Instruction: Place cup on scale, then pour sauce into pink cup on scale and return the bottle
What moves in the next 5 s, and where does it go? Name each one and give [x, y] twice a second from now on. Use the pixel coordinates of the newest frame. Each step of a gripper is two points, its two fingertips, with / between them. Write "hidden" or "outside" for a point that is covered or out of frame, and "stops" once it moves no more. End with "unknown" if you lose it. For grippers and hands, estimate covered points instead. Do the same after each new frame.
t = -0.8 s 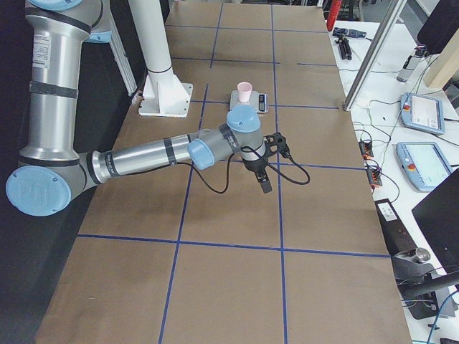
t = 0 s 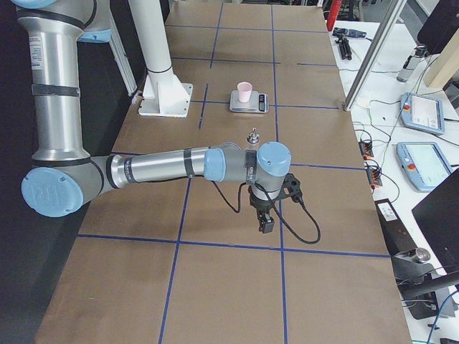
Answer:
robot's right gripper: [253, 205]/[262, 228] [254, 213]/[263, 237] [258, 215]/[264, 240] [259, 218]/[264, 243] [260, 218]/[263, 243] [260, 218]/[264, 243] [261, 217]/[265, 242] [262, 216]/[266, 241] [262, 216]/[265, 241] [261, 219]/[262, 244] [260, 220]/[260, 245]

